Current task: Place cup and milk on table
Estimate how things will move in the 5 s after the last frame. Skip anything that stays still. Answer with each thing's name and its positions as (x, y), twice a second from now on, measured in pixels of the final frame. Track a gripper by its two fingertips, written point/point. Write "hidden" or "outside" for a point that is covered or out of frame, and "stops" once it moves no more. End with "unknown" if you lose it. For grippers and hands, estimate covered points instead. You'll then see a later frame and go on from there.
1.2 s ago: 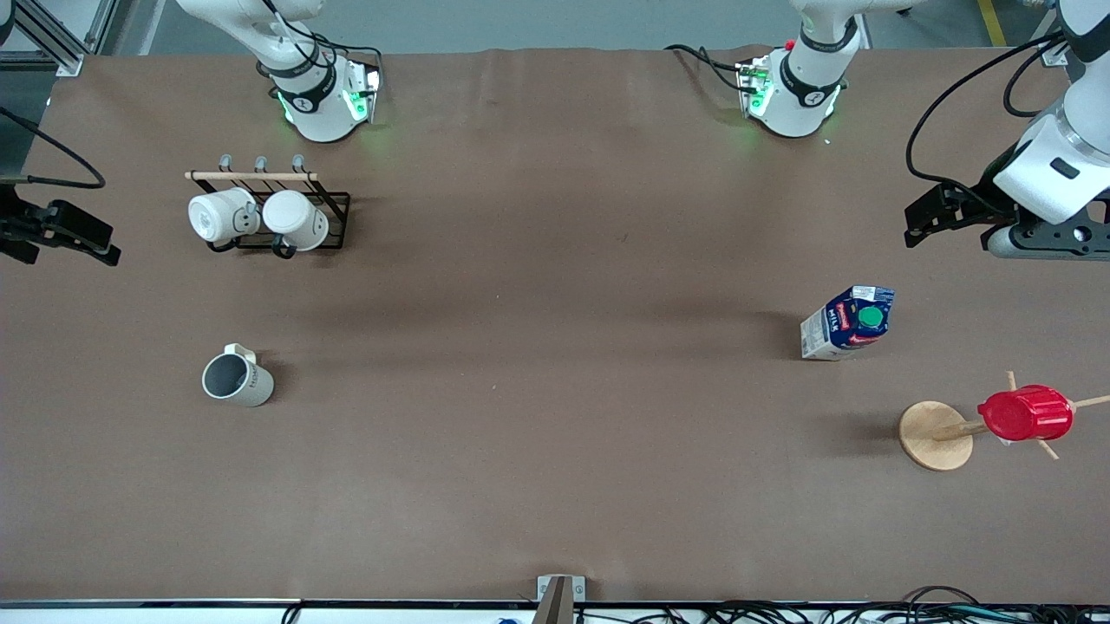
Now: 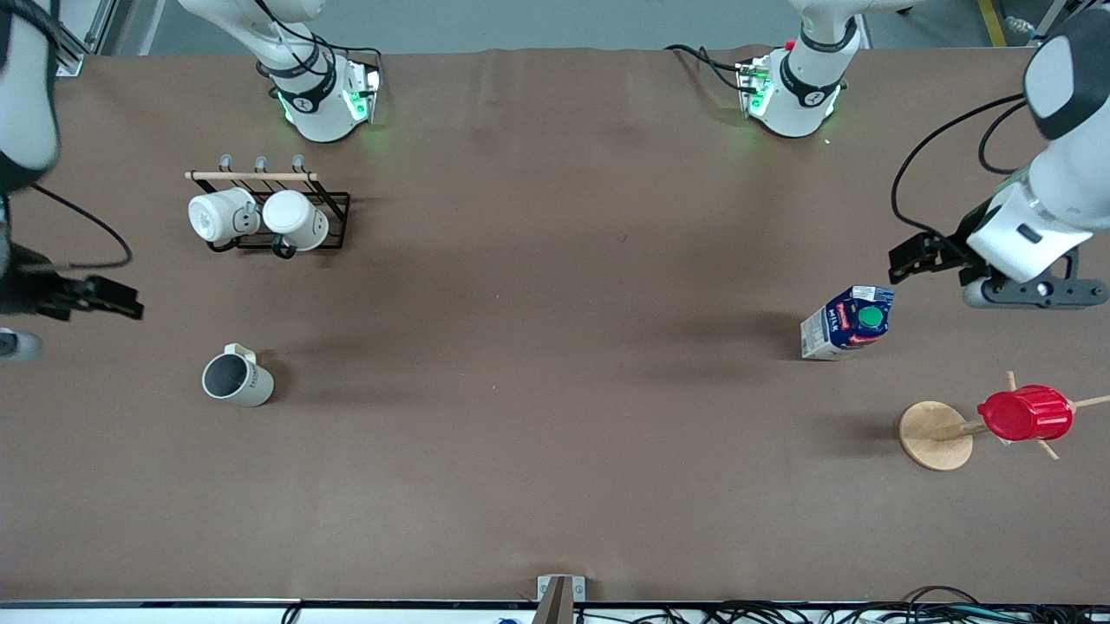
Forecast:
grey mug: (238, 376) (238, 376) (238, 376) (238, 376) (252, 366) (274, 351) (323, 335) (447, 315) (524, 305) (530, 308) (536, 311)
blue and white milk carton: (846, 322) (846, 322) (846, 322) (846, 322) (822, 320) (785, 316) (735, 313) (647, 310) (595, 309) hidden hidden
robot's left gripper: (894, 280)/(958, 281) (863, 312)/(920, 313) (847, 333)/(899, 332) (837, 326)/(887, 325) (852, 325)/(882, 325) (837, 320)/(859, 322) (728, 299)/(751, 303) (621, 302)/(644, 304) (582, 303)/(603, 304) (588, 293)/(609, 292) (585, 283)/(606, 281)
robot's right gripper: (70, 313)/(137, 312) (137, 364)/(191, 360) (182, 378)/(230, 374) (191, 381)/(235, 378) (209, 377)/(224, 376) (202, 360)/(204, 360) (290, 330)/(292, 330) (449, 305)/(451, 305) (503, 295)/(505, 296) (515, 298)/(518, 299) (507, 295)/(529, 302)

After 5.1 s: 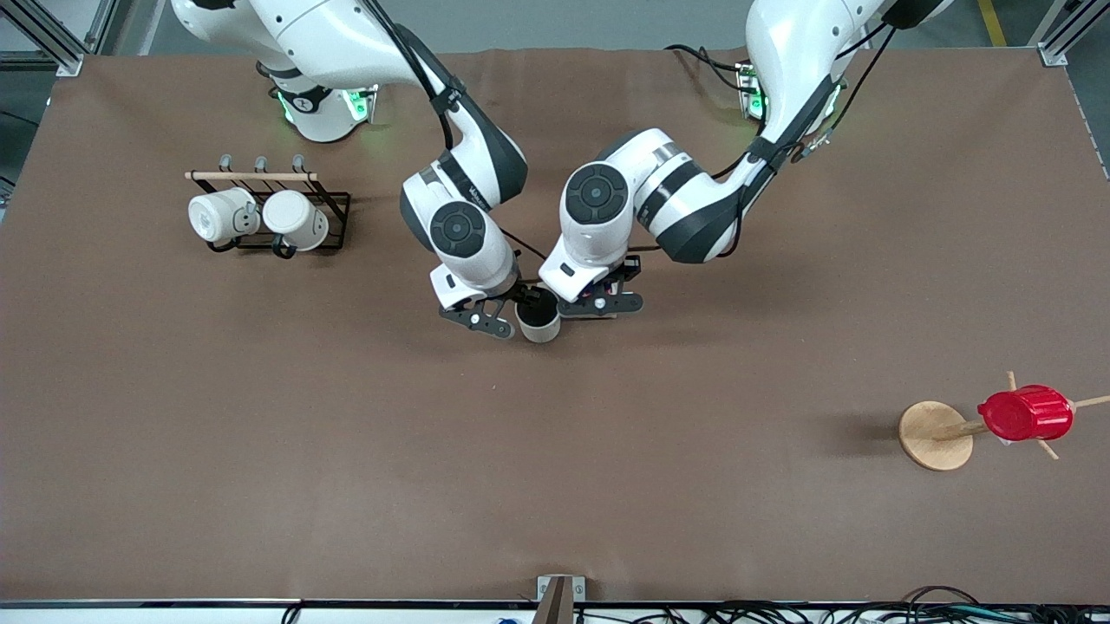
robot's left gripper: (585, 283)/(606, 282) (582, 294)/(603, 293) (584, 297)/(606, 296) (579, 297)/(612, 295) (600, 284)/(656, 278) (721, 301)/(783, 296) (798, 297)/(865, 294) (885, 283)/(955, 285) (925, 246)/(995, 247) (926, 254)/(997, 255) (923, 256)/(992, 254)
robot's right gripper: (499, 293)/(529, 302) (389, 304)/(440, 318) (207, 288)/(272, 289) (49, 254)/(123, 252) (34, 235)/(111, 234) stops

